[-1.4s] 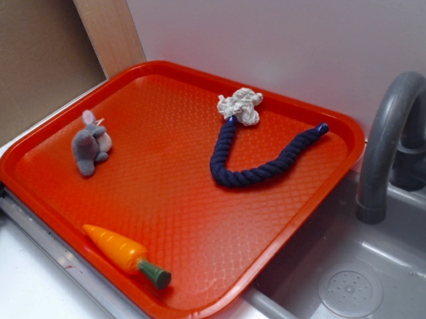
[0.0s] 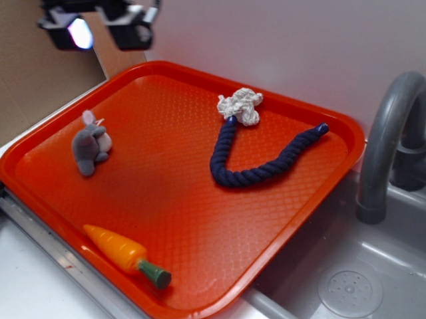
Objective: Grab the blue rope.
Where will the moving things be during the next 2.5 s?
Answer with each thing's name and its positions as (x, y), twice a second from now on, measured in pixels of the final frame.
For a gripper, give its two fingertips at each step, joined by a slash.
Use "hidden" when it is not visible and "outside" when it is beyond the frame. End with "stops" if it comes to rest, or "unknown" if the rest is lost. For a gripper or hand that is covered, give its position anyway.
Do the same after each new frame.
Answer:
blue rope: (261, 166) (261, 166) (261, 166) (261, 167) (258, 171) (241, 166)
robot's right gripper: (83, 43)/(131, 40) (155, 100)/(203, 106) (201, 135)/(248, 143) (214, 152)/(260, 165) (216, 155)/(240, 163) (204, 110)/(221, 114)

